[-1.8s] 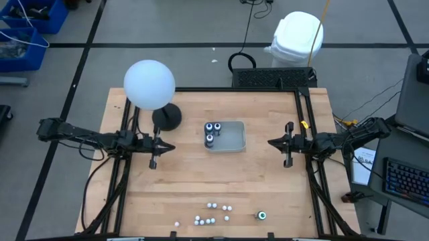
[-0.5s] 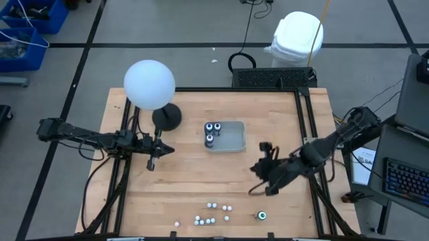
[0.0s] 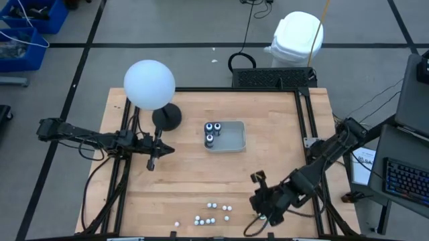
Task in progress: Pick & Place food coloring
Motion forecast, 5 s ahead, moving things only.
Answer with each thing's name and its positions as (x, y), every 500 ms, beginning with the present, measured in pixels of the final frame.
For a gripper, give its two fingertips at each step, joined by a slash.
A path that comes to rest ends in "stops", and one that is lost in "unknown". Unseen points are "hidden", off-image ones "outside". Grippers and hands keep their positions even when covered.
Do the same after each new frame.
green food coloring bottle: (260, 216) hidden (260, 216) (260, 216) hidden hidden hidden hidden (256, 212) (259, 194) (261, 176)
robot's right gripper: (253, 202)/(253, 202) (259, 218)/(258, 216) (259, 227)/(255, 215) (262, 224)/(257, 209) (262, 224)/(258, 209) (261, 223)/(257, 209) (261, 221)/(259, 213) (261, 220)/(259, 214) (257, 214)/(255, 208) (265, 189)/(264, 183) (268, 171)/(267, 165)

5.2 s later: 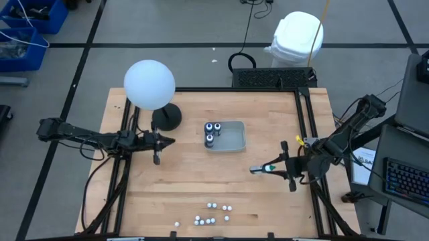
green food coloring bottle: (262, 169) (259, 166) (257, 159) (255, 151) (254, 144) (253, 146) (252, 152) (252, 151) (247, 144) (234, 138) (225, 138)
robot's left gripper: (176, 140)/(176, 141) (176, 140)/(176, 141) (171, 133)/(171, 135) (170, 133)/(170, 134) (168, 125)/(169, 126) stops
robot's right gripper: (266, 171)/(265, 165) (262, 171)/(262, 166) (262, 164)/(262, 159) (258, 151)/(259, 146) (256, 146)/(258, 140) (255, 150)/(256, 144) (254, 154)/(255, 149) (254, 155)/(255, 149) (251, 143)/(252, 137) (232, 139)/(232, 134) (224, 139)/(224, 134)

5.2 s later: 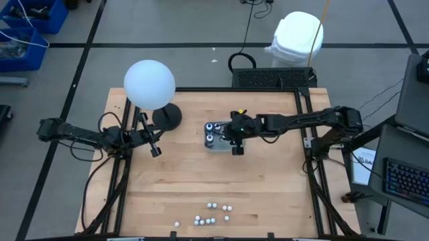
robot's right gripper: (222, 138)/(222, 132) (220, 140)/(220, 135) (217, 142)/(217, 137) (216, 142)/(216, 136) (212, 142)/(212, 134) (214, 138)/(214, 128) (238, 133)/(237, 125) (253, 132)/(253, 132) (263, 140)/(263, 140) (266, 140)/(266, 140) (267, 140)/(267, 140)

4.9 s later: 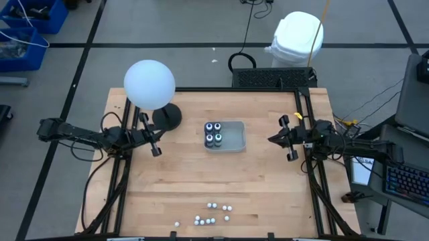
robot's left gripper: (170, 127)/(170, 128) (169, 128)/(170, 129) (172, 132)/(173, 133) (176, 142)/(176, 143) (181, 167)/(181, 167) (177, 213)/(177, 214) (175, 218)/(177, 223) (179, 218)/(182, 230) (178, 220)/(181, 232) stops

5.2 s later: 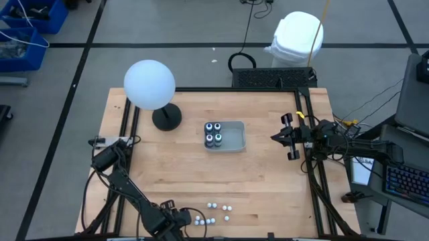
robot's left gripper: (177, 220)/(179, 231) (177, 219)/(179, 231) (178, 221)/(179, 229) (177, 225)/(177, 228) (182, 224)/(182, 228) (203, 190)/(203, 194) (226, 149)/(226, 152) (238, 122)/(238, 126) (234, 124)/(235, 127) (233, 126)/(233, 130) (229, 131)/(229, 134)

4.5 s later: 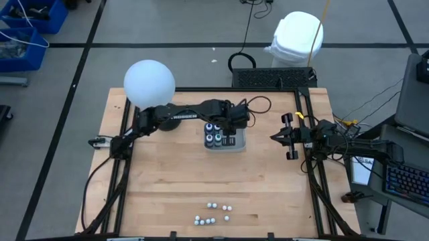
robot's left gripper: (233, 126)/(233, 130) (229, 131)/(229, 134) (229, 131)/(229, 134) (227, 127)/(227, 131) (227, 128)/(227, 131) (226, 128)/(226, 132) (226, 126)/(226, 133) (214, 122)/(215, 129) (187, 148)/(187, 148) (198, 175)/(198, 176) (186, 158)/(186, 159)

